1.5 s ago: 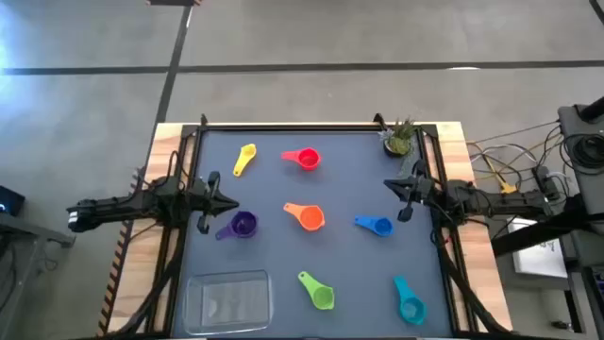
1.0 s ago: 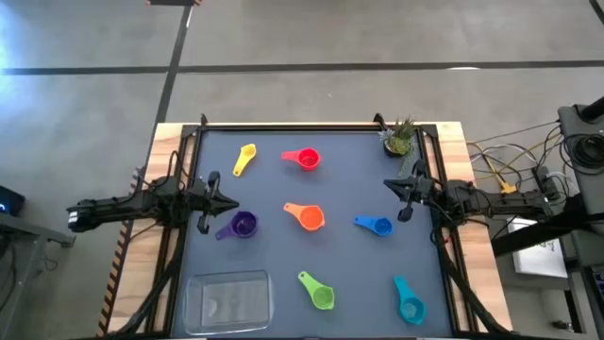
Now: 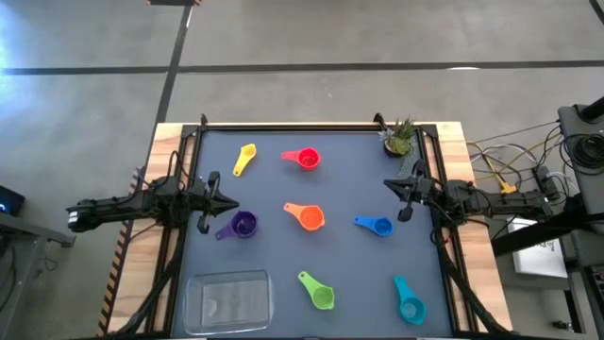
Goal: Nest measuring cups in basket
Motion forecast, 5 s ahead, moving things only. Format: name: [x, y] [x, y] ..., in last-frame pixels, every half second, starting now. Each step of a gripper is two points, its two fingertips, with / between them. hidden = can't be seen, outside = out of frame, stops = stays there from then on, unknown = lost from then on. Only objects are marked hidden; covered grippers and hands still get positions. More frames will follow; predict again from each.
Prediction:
robot's left gripper: [239, 205]/[239, 205] [239, 205]/[239, 205] [239, 205]/[239, 205] [239, 205]/[239, 205] [239, 205]/[239, 205] [239, 205]/[239, 205] [239, 205]/[239, 205] [239, 205]/[239, 205] [237, 199]/[237, 199] [236, 184]/[236, 184] [268, 181]/[268, 181]

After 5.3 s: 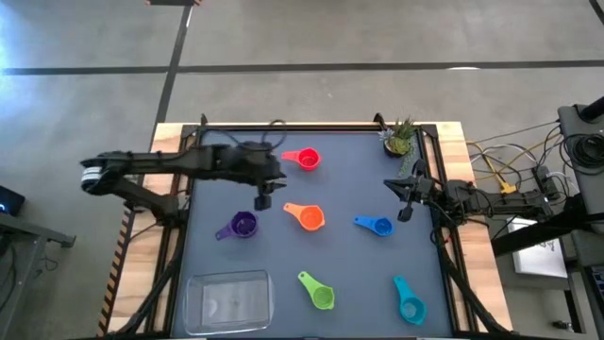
orange measuring cup: [307, 216] [307, 216] [307, 216] [307, 216] [305, 217] [307, 217] [311, 216] [312, 215] [305, 213] [298, 211] [275, 208]
robot's left gripper: [286, 177]/[286, 185] [291, 179]/[291, 197] [297, 195]/[296, 212] [300, 202]/[297, 219] [297, 203]/[294, 219] [299, 202]/[297, 218] [303, 202]/[300, 218] [303, 206]/[301, 216] [300, 209]/[299, 212] [293, 205]/[293, 205] [256, 199]/[256, 199]

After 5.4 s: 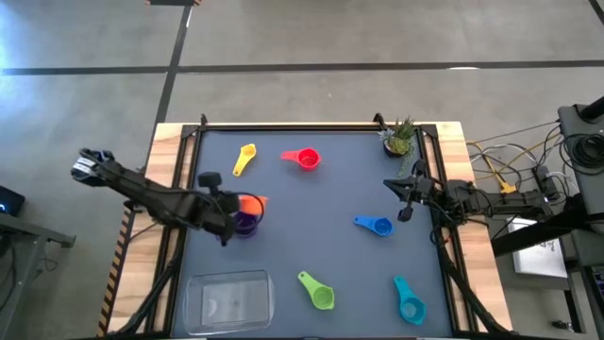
orange measuring cup: [247, 204] [241, 211] [240, 213] [242, 220] stops
robot's left gripper: [232, 197]/[232, 197] [223, 202]/[223, 202] [222, 204]/[222, 205] [226, 210]/[229, 221] [227, 209]/[231, 223] [246, 205]/[248, 218] [249, 187]/[252, 198] [272, 177]/[274, 188] [291, 157]/[293, 172] [299, 147]/[301, 162] [299, 152]/[300, 166]

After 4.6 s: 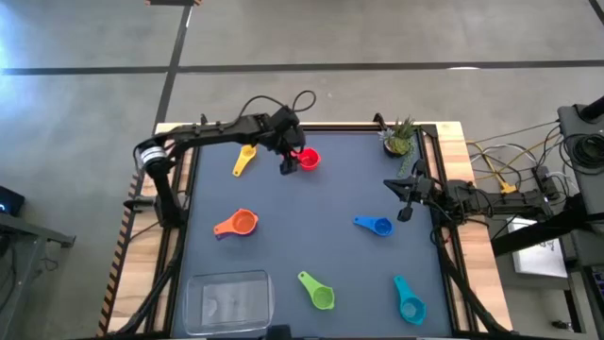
red measuring cup: [304, 158] [304, 158] [304, 158] [306, 157] [307, 156] [308, 156] [308, 154] [308, 156] [308, 158] [290, 169] [260, 187]
robot's left gripper: [298, 147]/[300, 162] [299, 150]/[301, 164] [297, 147]/[299, 162] [296, 148]/[298, 162] [298, 144]/[300, 159] [299, 143]/[300, 158] [298, 146]/[299, 160] [298, 149]/[299, 158] [296, 157]/[296, 157] [280, 163]/[280, 163] [237, 180]/[237, 180]

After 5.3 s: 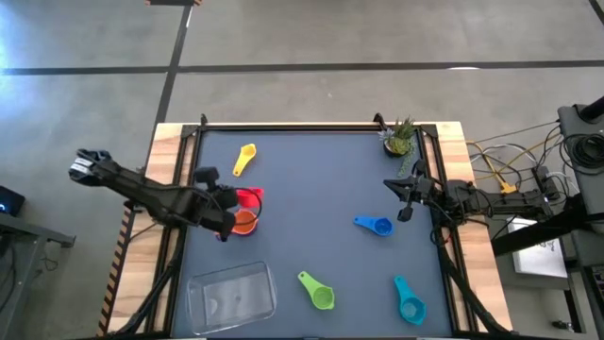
red measuring cup: [245, 197] [242, 209] [241, 218] stops
robot's left gripper: [231, 190]/[231, 190] [224, 202]/[224, 202] [221, 208]/[221, 210] [228, 213]/[231, 226] [225, 200]/[232, 213] [235, 212]/[239, 218] [241, 216]/[244, 224] [247, 207]/[251, 217] [250, 210]/[254, 218] [254, 210]/[257, 219] [257, 195]/[259, 205]

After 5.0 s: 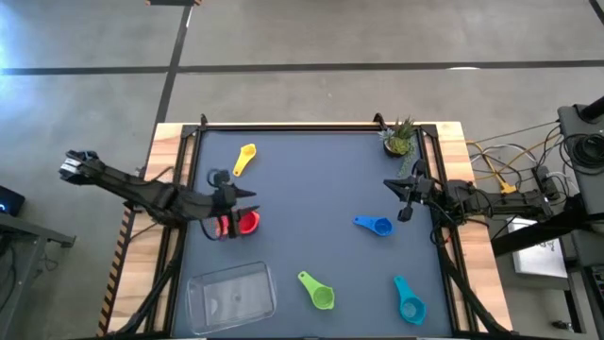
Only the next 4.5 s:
robot's left gripper: [257, 195]/[259, 205] [263, 185]/[265, 196] [270, 171]/[274, 181] [275, 170]/[278, 180] [278, 174]/[281, 185] [269, 175]/[272, 185] [271, 170]/[274, 181] [274, 173]/[276, 181] stops
robot's right gripper: [383, 183]/[383, 183] [383, 183]/[383, 183] [385, 180]/[385, 180] [384, 185]/[384, 185] [372, 207]/[372, 207] [379, 236]/[379, 236] [383, 252]/[383, 252] [398, 282]/[399, 279] [411, 308]/[415, 295] [418, 307]/[424, 295]

